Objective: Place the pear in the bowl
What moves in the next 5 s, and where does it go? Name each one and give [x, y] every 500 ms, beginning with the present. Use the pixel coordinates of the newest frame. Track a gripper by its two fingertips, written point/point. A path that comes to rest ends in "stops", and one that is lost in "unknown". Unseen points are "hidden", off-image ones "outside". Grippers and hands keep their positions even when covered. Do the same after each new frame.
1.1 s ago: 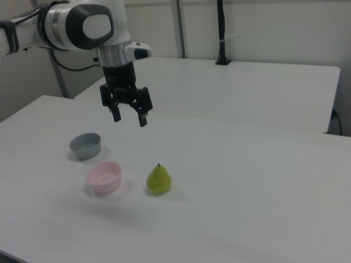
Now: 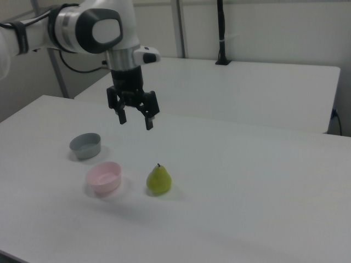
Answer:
green pear: [159, 180] [159, 180] [159, 180] [158, 179] [157, 179] [151, 157] [129, 143] [105, 139] [104, 155] [102, 171] [102, 173]
gripper: [149, 129]/[124, 124] [167, 146]/[142, 141] [169, 164]/[145, 160] [167, 182]/[143, 180] [168, 185]/[148, 184] [164, 161]/[143, 160] [146, 145]/[124, 144] [114, 140]/[93, 141] [113, 157]/[92, 158] [113, 173]/[93, 174] [115, 170]/[91, 172]

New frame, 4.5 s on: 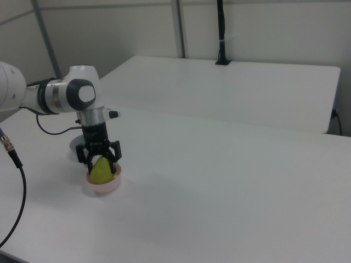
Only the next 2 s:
gripper: [113, 173]/[93, 174] [115, 170]/[91, 171] [115, 147]/[90, 149] [122, 131]/[98, 131] [153, 140]/[129, 136]

